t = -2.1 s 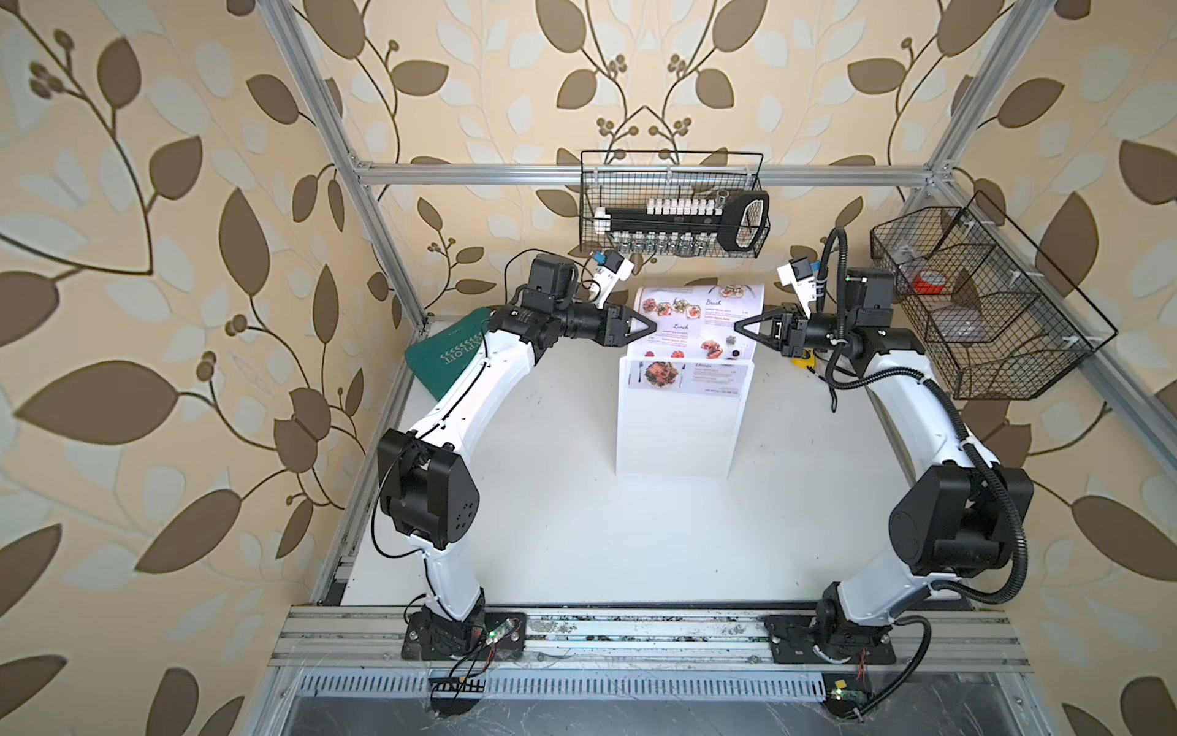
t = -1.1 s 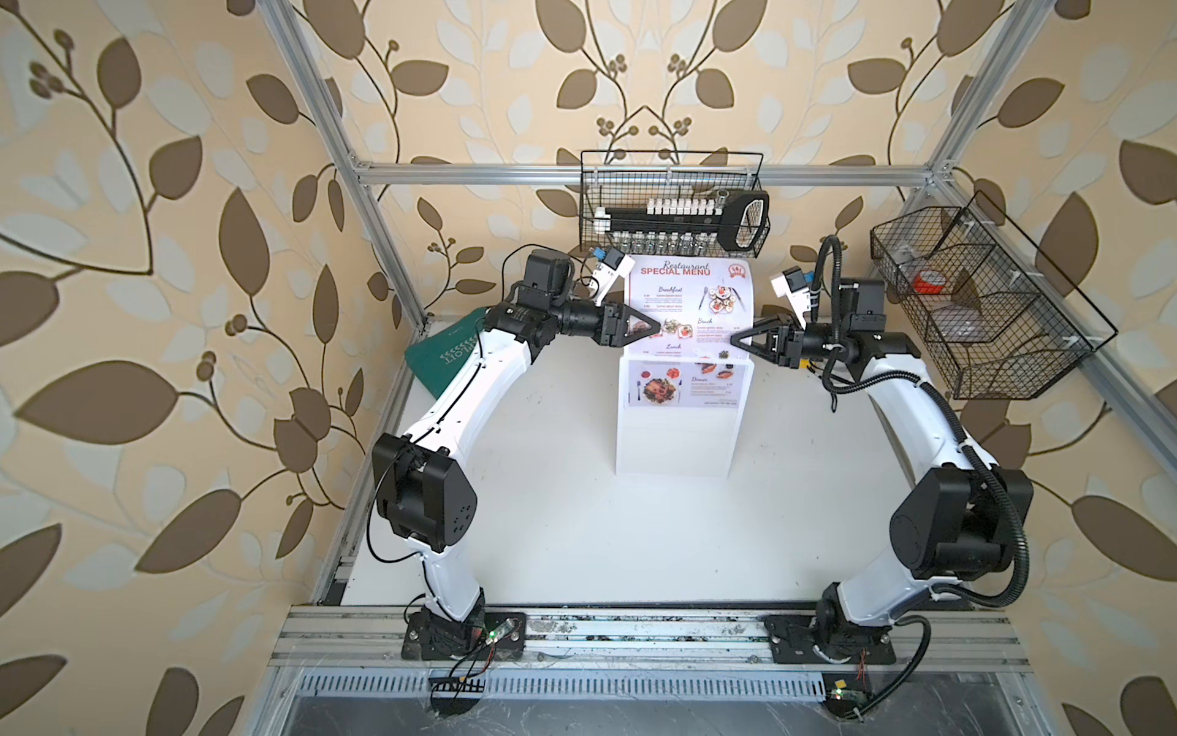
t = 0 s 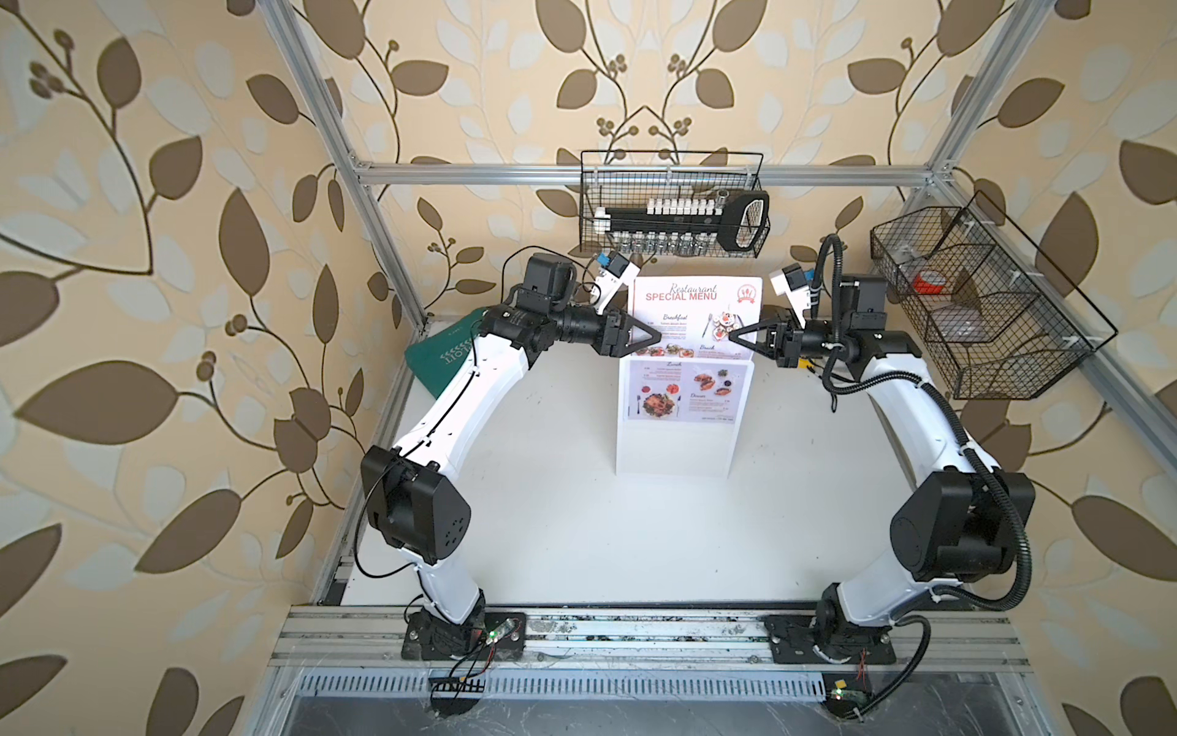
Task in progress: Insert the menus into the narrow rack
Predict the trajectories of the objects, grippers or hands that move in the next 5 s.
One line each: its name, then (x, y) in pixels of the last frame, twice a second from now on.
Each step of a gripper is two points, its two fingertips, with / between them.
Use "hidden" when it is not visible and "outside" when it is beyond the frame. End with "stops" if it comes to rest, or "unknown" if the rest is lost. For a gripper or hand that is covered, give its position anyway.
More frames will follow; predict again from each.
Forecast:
printed menu sheet: (691, 348) (691, 351) (692, 360) (690, 373) (689, 376) (686, 391) (686, 401) (684, 416) stops
robot's left gripper: (648, 328)/(660, 337) (647, 322)/(660, 332) (646, 334)/(660, 343) (642, 345)/(658, 355) (644, 330)/(660, 342) (641, 347)/(657, 358) (640, 347)/(656, 358) (637, 347)/(655, 359) (623, 334)/(651, 347) (618, 331)/(656, 342) (613, 342)/(653, 353)
robot's right gripper: (730, 334)/(730, 334) (734, 326)/(734, 322) (732, 330)/(732, 330) (731, 344)/(731, 341) (730, 327)/(730, 327) (727, 354)/(727, 351) (728, 337)/(728, 336) (723, 356)/(723, 355) (719, 345)/(727, 332) (704, 336)/(727, 326) (710, 350)/(736, 342)

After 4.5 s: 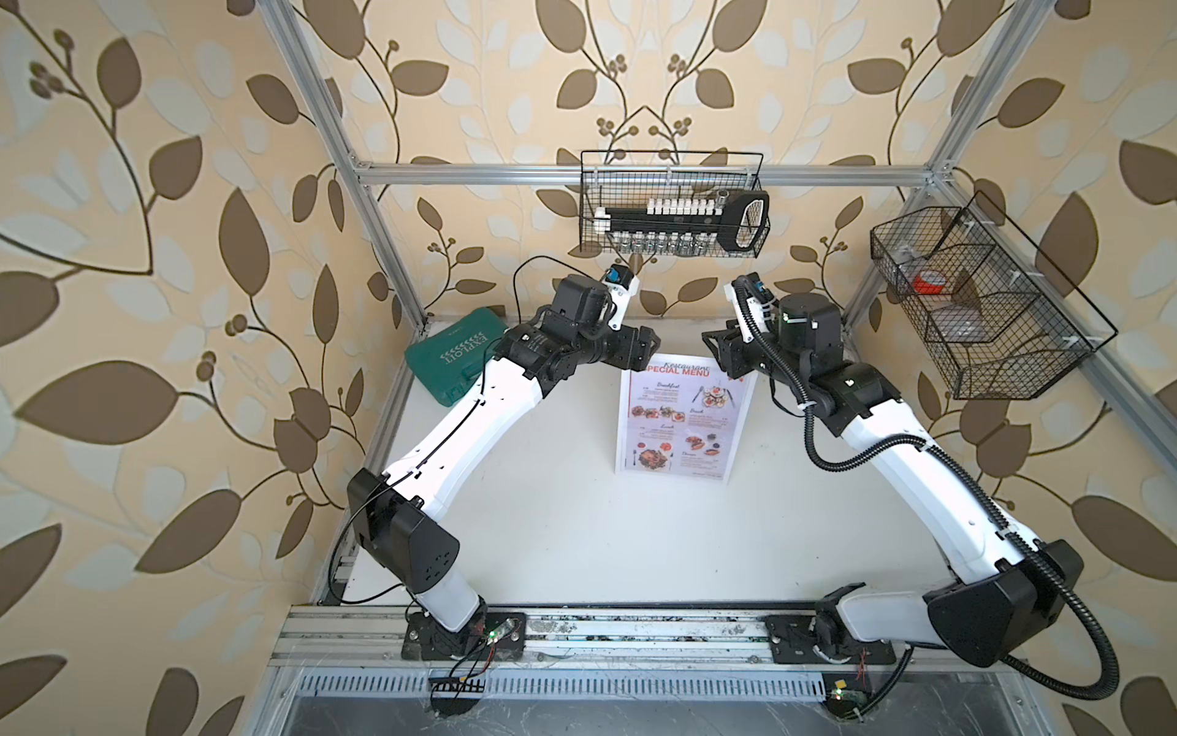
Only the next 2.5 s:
robot's left gripper: (618, 331)/(656, 342) (613, 342)/(653, 353) (486, 368)/(533, 358) (481, 433)/(524, 432) stops
robot's right gripper: (704, 336)/(727, 326) (710, 350)/(736, 342) (803, 362)/(850, 370) (785, 431)/(831, 443) (772, 416)/(817, 422) (771, 417)/(816, 422)

